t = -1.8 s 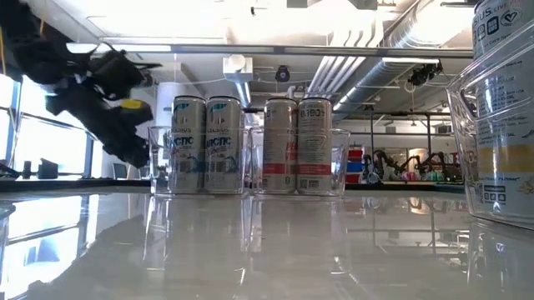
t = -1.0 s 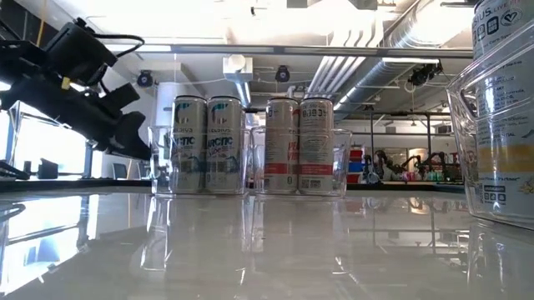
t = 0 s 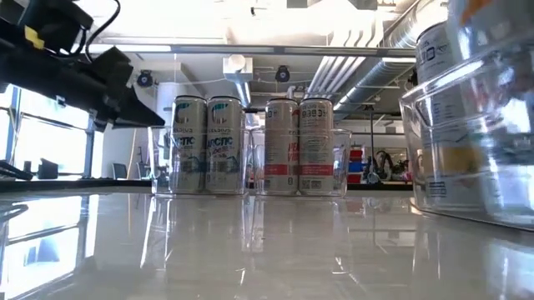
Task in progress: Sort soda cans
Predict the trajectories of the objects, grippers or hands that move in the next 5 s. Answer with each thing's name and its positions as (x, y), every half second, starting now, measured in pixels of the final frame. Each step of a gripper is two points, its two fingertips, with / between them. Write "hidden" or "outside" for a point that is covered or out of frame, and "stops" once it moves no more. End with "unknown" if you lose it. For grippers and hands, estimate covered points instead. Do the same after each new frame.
clear plastic bin: (504, 135) (486, 135) stops
Celsius Tropical Vibe can: (454, 116) (428, 117) stops
Celsius Tropical Vibe can: (516, 96) (490, 98) (496, 98) (496, 98) (496, 98) (495, 98) (494, 98) (496, 99) (502, 100) stops
robot's right gripper: outside outside outside outside outside outside outside/(531, 58) outside/(526, 84) outside/(526, 87) outside outside

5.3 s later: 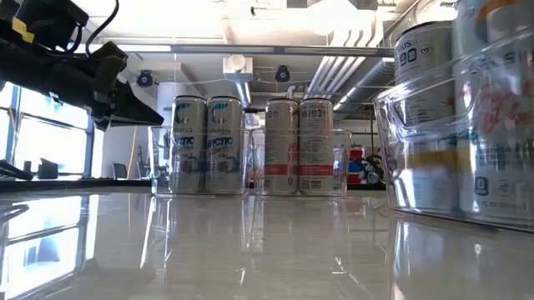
clear plastic bin: (486, 135) (486, 135) (487, 135) (487, 135) (487, 135) (487, 135) (474, 137) (469, 138) stops
Celsius Tropical Vibe can: (432, 117) (432, 117) (433, 117) (433, 117) (434, 117) (435, 117) (417, 120) (410, 122) stops
Celsius Tropical Vibe can: (506, 102) (506, 102) (507, 102) (507, 102) (507, 102) (507, 102) (485, 105) (476, 107) stops
robot's right gripper: outside outside outside outside outside outside outside outside/(531, 139) (532, 119)/(473, 117) outside outside

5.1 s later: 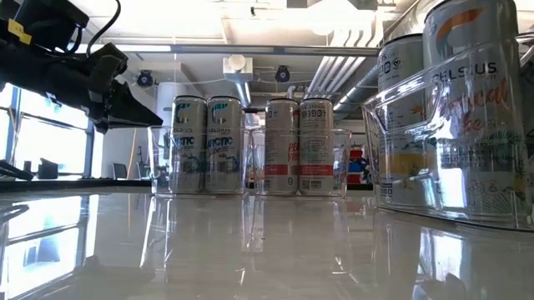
clear plastic bin: (469, 138) (464, 140) (459, 141) (454, 142) (454, 142) (454, 142) (455, 142) (457, 142) (459, 143) stops
Celsius Tropical Vibe can: (410, 122) (405, 123) (400, 124) (395, 126) (395, 126) (395, 126) (395, 126) (396, 126) (399, 126) stops
Celsius Tropical Vibe can: (476, 107) (465, 109) (455, 111) (445, 112) (445, 112) (445, 112) (446, 112) (452, 112) (455, 112) stops
Celsius Tropical Vibe can: (532, 129) (525, 145) (518, 160) (511, 176) (511, 176) (510, 177) (508, 177) (502, 176) (507, 133) (492, 75) (433, 41)
robot's left gripper: (161, 125)/(161, 124) (161, 125)/(161, 124) (161, 125)/(161, 124) (161, 125)/(161, 124) (161, 125)/(161, 125) (160, 125)/(161, 125) (160, 126)/(160, 125) (160, 126)/(160, 126) (160, 126)/(161, 125) (163, 120)/(163, 119) (163, 23)/(163, 23)
robot's right gripper: outside outside/(517, 126) (481, 79)/(468, 88) (455, 85)/(448, 90) outside outside outside/(518, 195) outside/(519, 203) outside outside outside

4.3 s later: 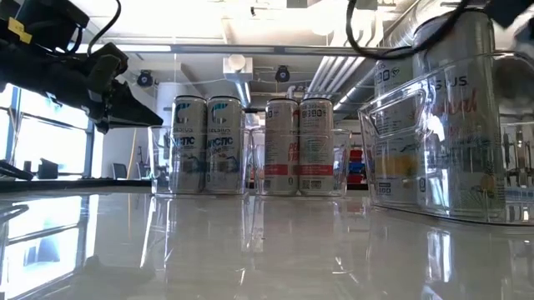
Celsius Tropical Vibe can: (511, 87) (453, 52) (394, 18) (365, 0) (346, 0) (326, 0) (318, 0) hidden hidden hidden hidden
robot's left gripper: (161, 124)/(161, 124) (167, 78)/(167, 78) outside outside outside outside outside outside outside outside outside
robot's right gripper: outside outside outside/(412, 9) outside/(349, 22) (346, 2)/(338, 46) (336, 6)/(331, 48) outside/(328, 45) outside/(339, 1) outside outside outside

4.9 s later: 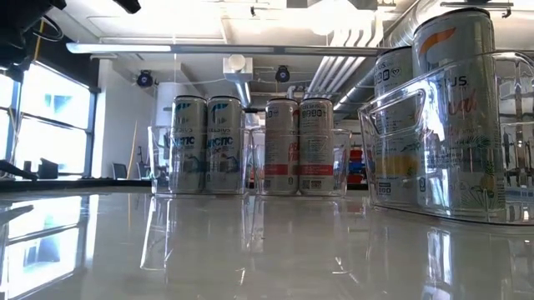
Celsius Tropical Vibe can: hidden hidden hidden hidden hidden hidden (526, 87) (522, 104) (526, 112) (526, 112) (512, 117)
robot's left gripper: outside outside outside outside outside (180, 0)/outside (180, 2)/outside (180, 3)/outside (181, 5)/outside (180, 27)/outside (183, 24)/outside
robot's right gripper: outside outside outside outside outside outside outside/(509, 69) (520, 46)/(486, 76) outside/(510, 41) outside outside

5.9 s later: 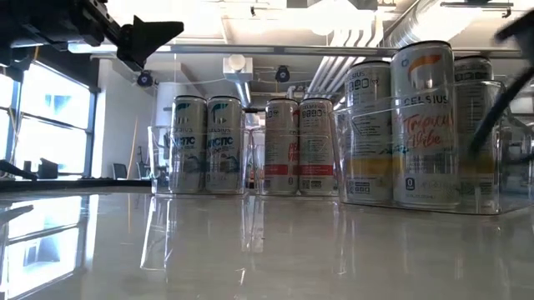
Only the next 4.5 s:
clear plastic bin: (434, 151) (434, 151) (418, 153) (405, 155) (403, 155) (416, 156) (443, 159) (446, 159) (439, 160) (437, 160)
Celsius Tropical Vibe can: (370, 133) (370, 133) (362, 135) (356, 137) (355, 137) (369, 138) (400, 140) (402, 140) (395, 141) (394, 142)
Celsius Tropical Vibe can: (426, 125) (426, 125) (414, 129) (404, 132) (403, 133) (419, 135) (451, 138) (452, 138) (444, 139) (441, 139)
Celsius Tropical Vibe can: (468, 132) (468, 132) (449, 135) (435, 137) (433, 137) (433, 137) hidden hidden hidden hidden
robot's left gripper: (183, 25)/outside (197, 55)/(171, 13) (238, 69)/(221, 41) (238, 69)/(222, 41) (233, 89)/(218, 69) (243, 118)/(240, 105) (245, 129)/(242, 118) (247, 126)/(244, 114) (250, 120)/(245, 106) (250, 121)/(243, 106)
robot's right gripper: outside outside (513, 193)/(513, 193) (482, 167)/(482, 167) (525, 141)/(525, 141) (398, 168)/(398, 168) (506, 145)/(506, 145) outside (515, 165)/(515, 165) (511, 153)/(511, 153)

